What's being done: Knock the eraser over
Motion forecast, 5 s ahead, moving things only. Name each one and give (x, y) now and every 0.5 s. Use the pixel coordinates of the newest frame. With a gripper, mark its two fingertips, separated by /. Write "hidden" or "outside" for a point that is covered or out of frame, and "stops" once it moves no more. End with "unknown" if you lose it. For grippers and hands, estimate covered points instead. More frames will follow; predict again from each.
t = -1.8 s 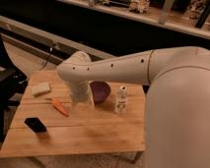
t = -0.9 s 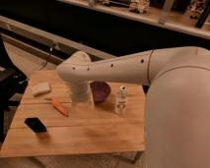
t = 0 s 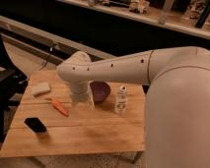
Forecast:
black rectangular eraser: (36, 125) (36, 125) (36, 125) (36, 125) (36, 125) (36, 125) (36, 125) (36, 125) (36, 125) (36, 125) (38, 121)
robot's right gripper: (74, 110)/(94, 108) (74, 110)/(94, 108) (71, 115)/(91, 109) (68, 119)/(88, 111) (61, 121)/(81, 111) (56, 127)/(75, 114) (53, 130)/(72, 115) (48, 132)/(66, 116) (43, 133)/(60, 116) (39, 133)/(55, 115) (34, 124)/(51, 109)

